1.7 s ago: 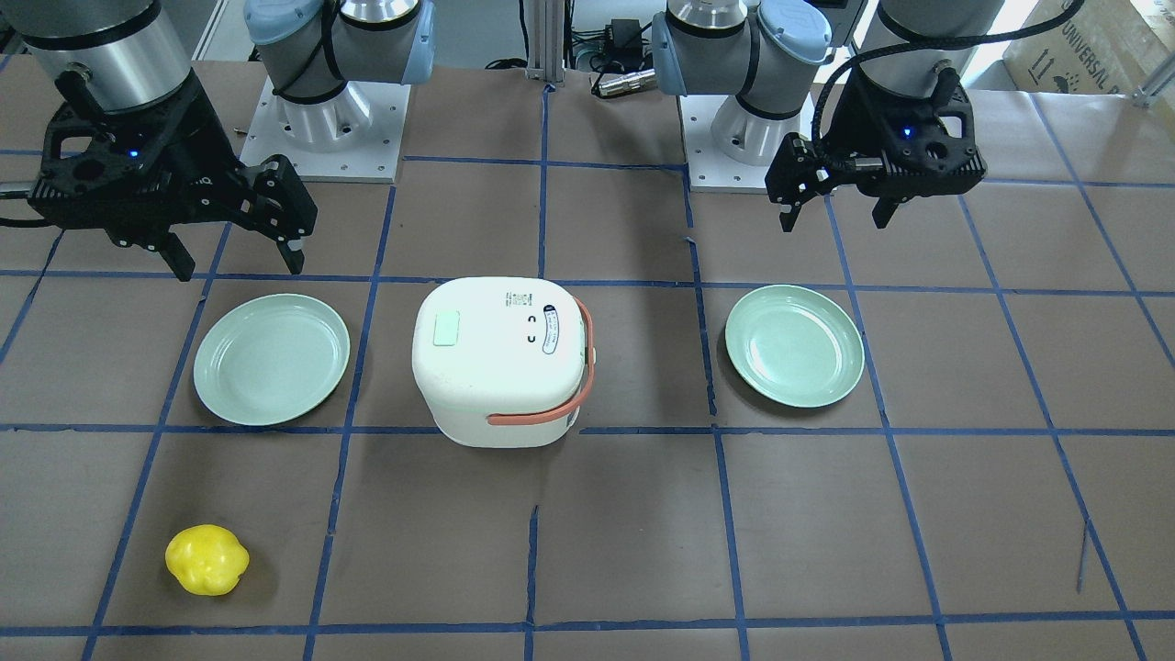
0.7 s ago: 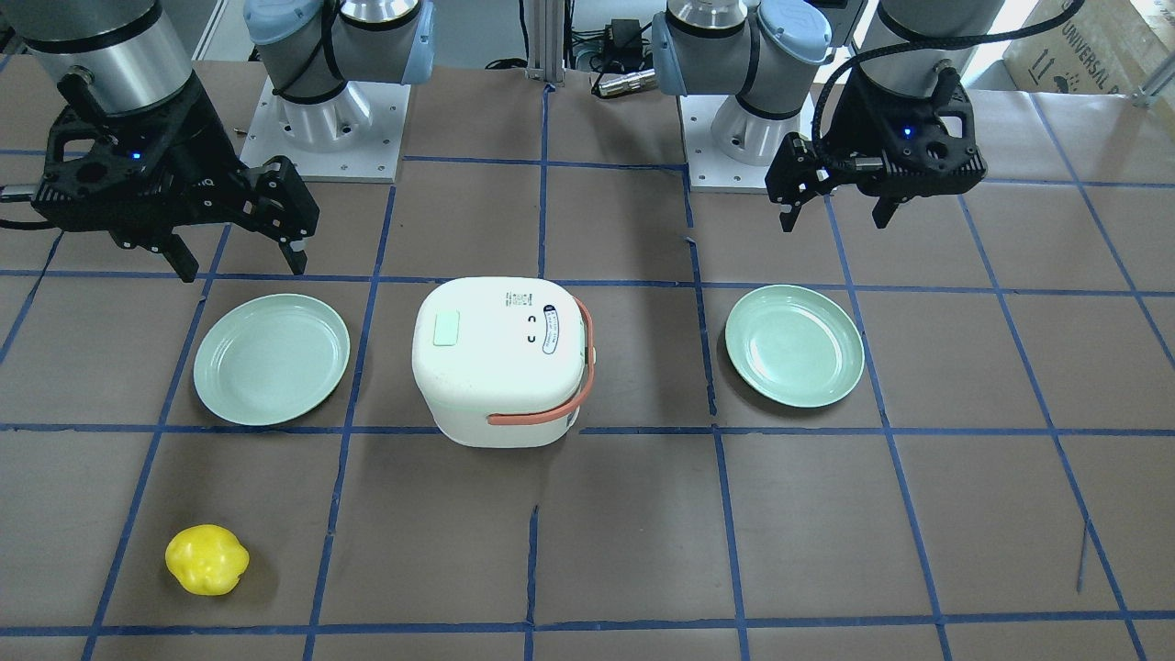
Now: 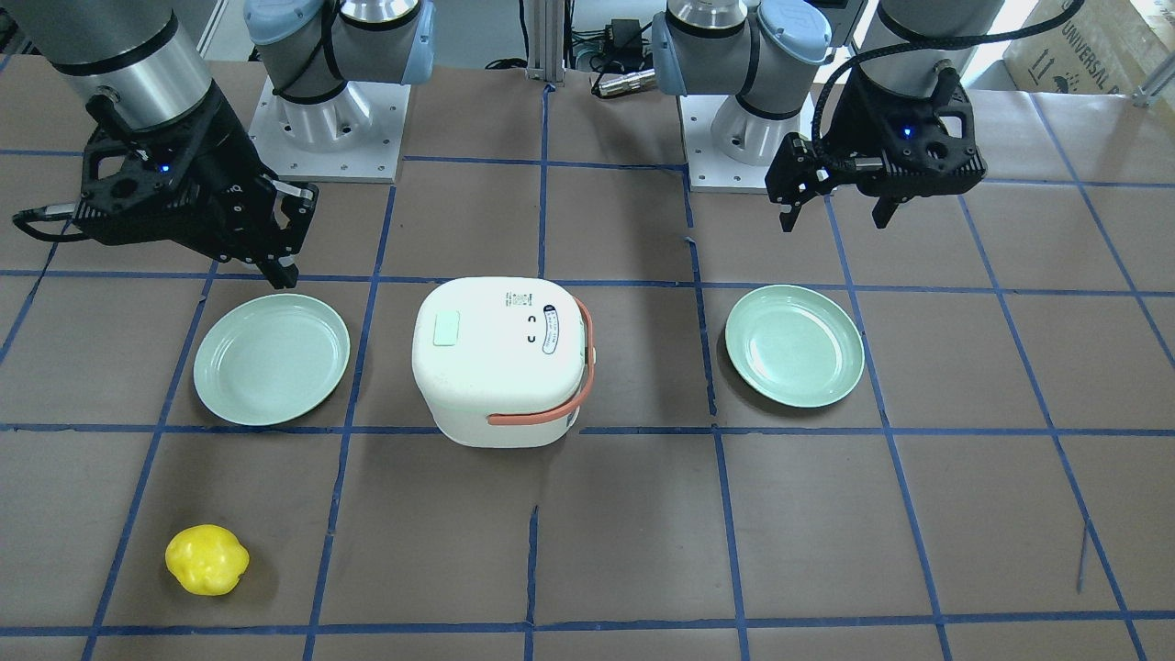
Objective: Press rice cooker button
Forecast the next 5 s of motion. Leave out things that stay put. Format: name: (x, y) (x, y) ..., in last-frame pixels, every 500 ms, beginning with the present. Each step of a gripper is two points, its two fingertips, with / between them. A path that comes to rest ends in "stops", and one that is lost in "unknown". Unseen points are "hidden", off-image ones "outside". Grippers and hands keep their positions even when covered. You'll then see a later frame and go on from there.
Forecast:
robot's right gripper: (299, 281)/(280, 284) (335, 275)/(335, 275) (391, 277)/(390, 277) (416, 289)/(415, 289) (436, 303)/(436, 303) (447, 308)/(447, 308) (447, 311)/(447, 311) (449, 313)/(449, 314) (450, 314)/(450, 314) (450, 320)/(450, 320) (451, 325)/(451, 325)

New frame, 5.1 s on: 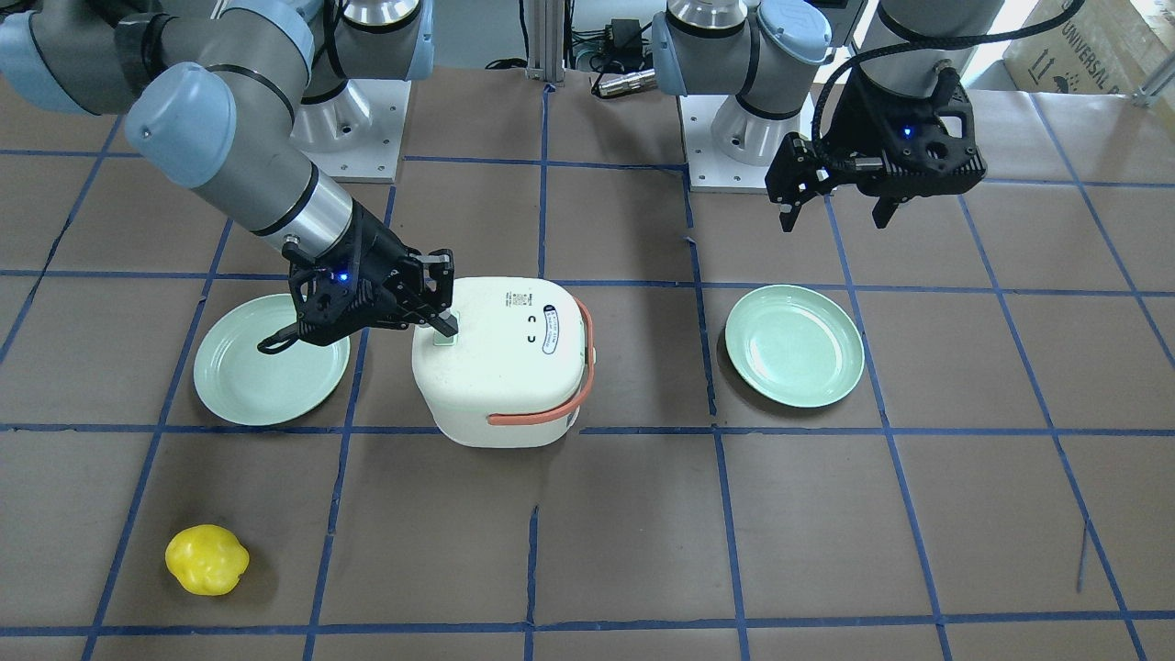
white rice cooker lid: (499, 342) (499, 342) (499, 342) (499, 342) (499, 342) (499, 342) (499, 342) (499, 342) (520, 328) (544, 312) (568, 297)
robot's right gripper: (453, 326)/(452, 326) (456, 331)/(455, 331) (453, 333)/(452, 333) (451, 334)/(450, 334) (450, 334)/(449, 334) (450, 334)/(450, 334) (450, 335)/(450, 335) (450, 330)/(450, 330) (437, 280)/(432, 283) (391, 258)/(338, 273) (358, 225)/(260, 241)

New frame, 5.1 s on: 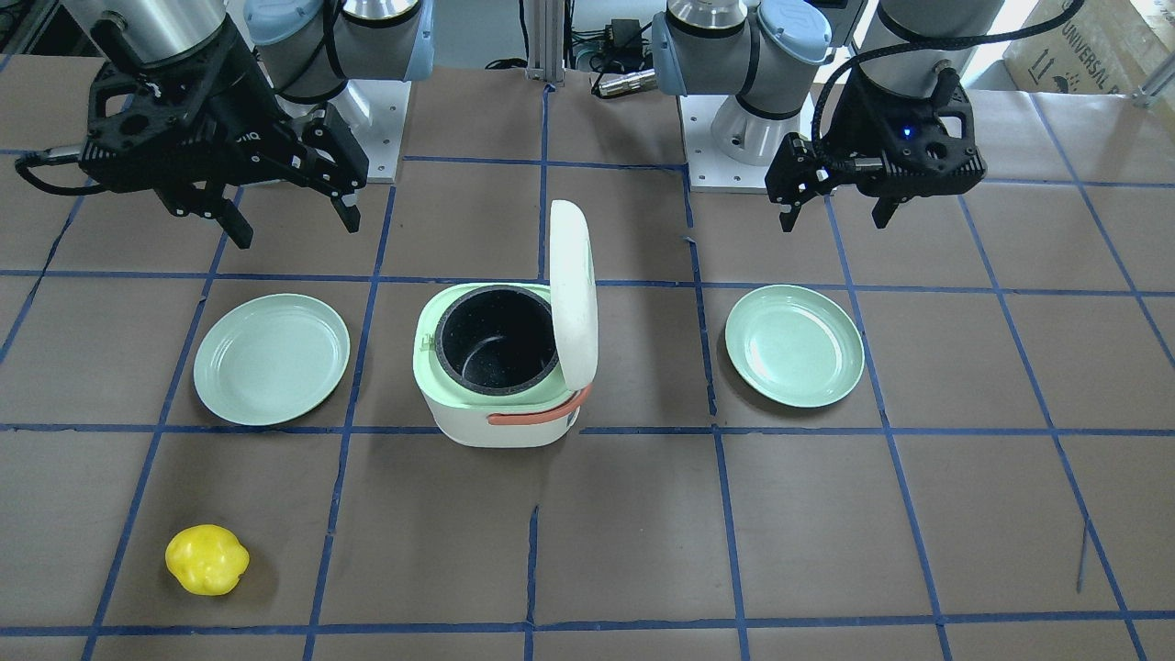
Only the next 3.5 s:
robot's right gripper: (354, 227)/(254, 243) (318, 261)/(217, 256) (306, 275)/(208, 260) (328, 272)/(231, 269) (340, 269)/(246, 267) (344, 254)/(250, 253) (338, 256)/(244, 255) (341, 272)/(248, 272)

